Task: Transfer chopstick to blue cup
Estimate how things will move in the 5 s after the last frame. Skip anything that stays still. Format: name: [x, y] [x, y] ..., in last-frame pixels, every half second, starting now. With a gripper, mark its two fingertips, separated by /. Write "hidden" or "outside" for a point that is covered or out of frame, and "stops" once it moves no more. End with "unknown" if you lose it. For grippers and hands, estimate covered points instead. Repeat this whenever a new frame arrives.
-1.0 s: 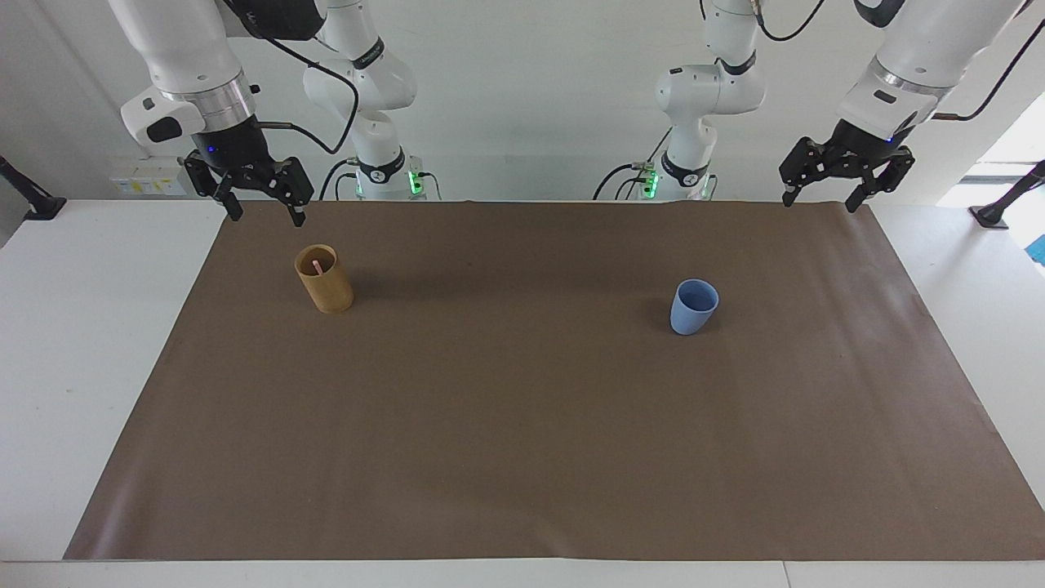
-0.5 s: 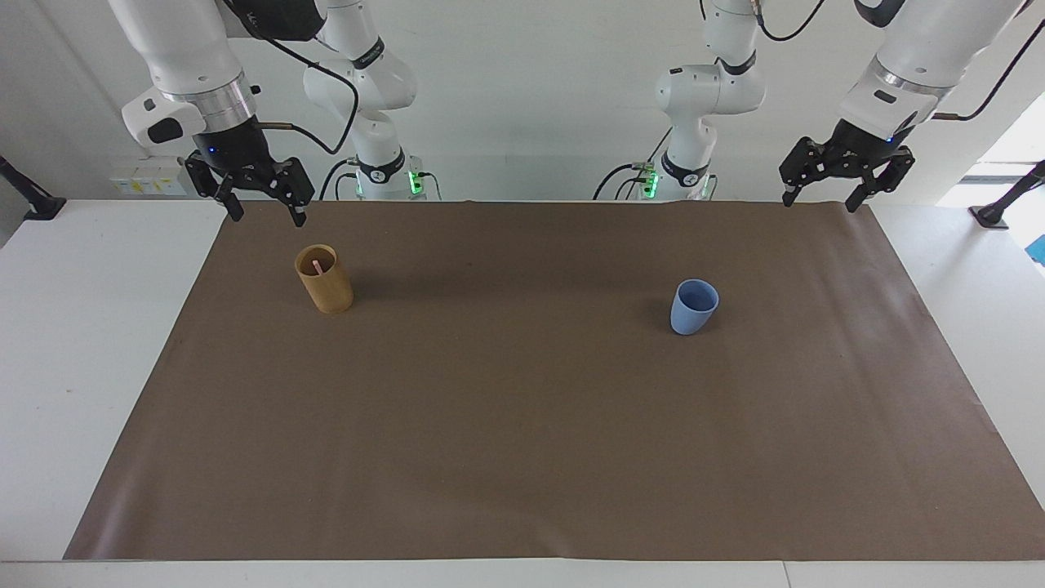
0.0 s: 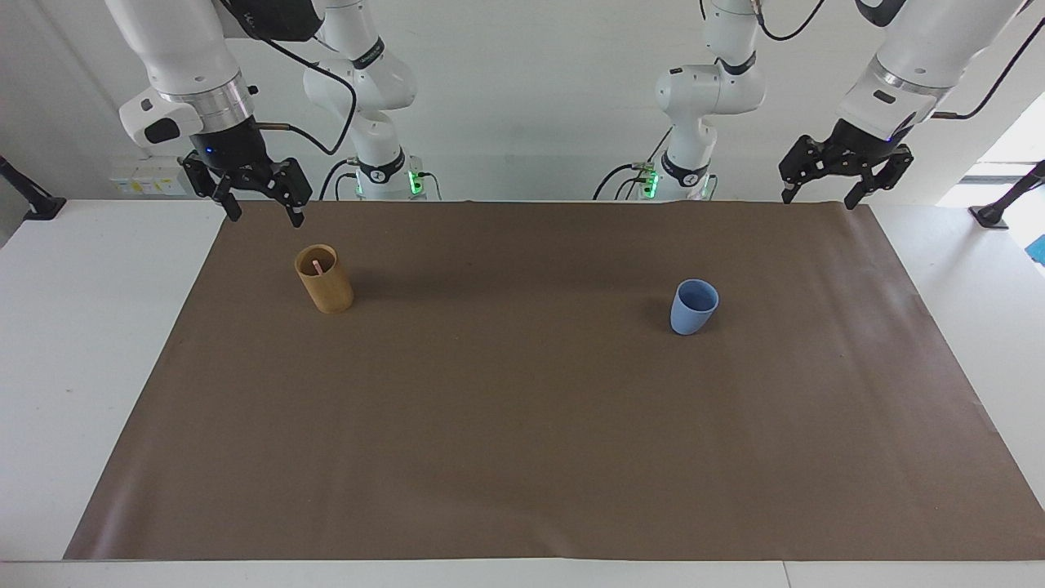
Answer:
blue cup: [694, 307] [694, 307] [694, 307] [694, 307] [694, 307] [692, 308] [644, 297] [558, 282] [534, 292] [533, 301] [532, 302]
pink chopstick: [325, 281] [325, 281] [325, 281] [325, 281] [325, 281] [325, 281] [325, 281] [325, 281] [323, 278] [318, 270] [312, 254]
robot's left gripper: [790, 199]/[849, 204] [791, 200]/[850, 207] [787, 232]/[844, 239] [731, 293]/[777, 297] [688, 304]/[731, 308] [701, 310]/[714, 312] [677, 300]/[679, 300] [565, 282]/[567, 282] [551, 301]/[553, 301] [544, 306]/[557, 308] [576, 309]/[622, 310]
robot's right gripper: [238, 217]/[296, 223] [239, 217]/[296, 223] [239, 217]/[296, 223] [245, 232]/[301, 238] [269, 274]/[322, 277] [283, 278]/[334, 275] [286, 276]/[337, 271] [295, 278]/[337, 271] [314, 278]/[318, 277] [292, 257]/[297, 256] [279, 247]/[284, 247]

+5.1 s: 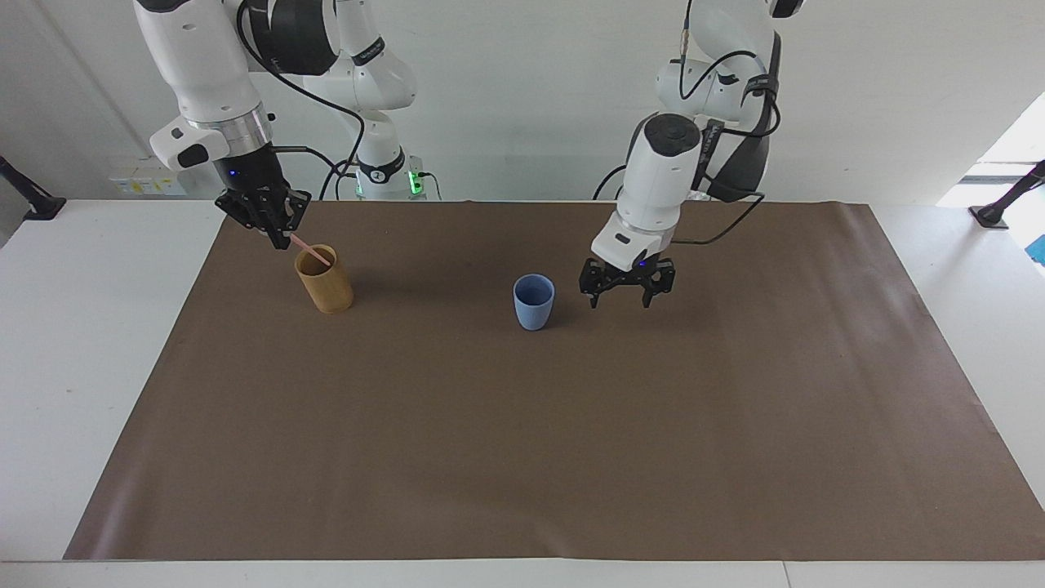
pink chopstick: [310, 250] [367, 235] [448, 242] [499, 255] [514, 278] [521, 285] [519, 297] stops
robot's left gripper: [596, 306]/[644, 305] [703, 288]/[755, 290] [779, 279]/[834, 286] [799, 241]/[858, 249] [798, 218]/[857, 227] [801, 204]/[860, 210] [804, 206]/[861, 211] [804, 204]/[861, 210] [806, 205]/[863, 211] [807, 207]/[865, 213] [814, 207]/[872, 213]
robot's right gripper: [282, 244]/[286, 244] [334, 230]/[338, 231] [406, 231]/[409, 233] [462, 243]/[465, 245] [475, 265]/[478, 267] [493, 267]/[497, 268] [482, 257]/[510, 272] [408, 244]/[457, 254] [295, 222]/[350, 233] [247, 223]/[303, 232] [240, 224]/[296, 231]

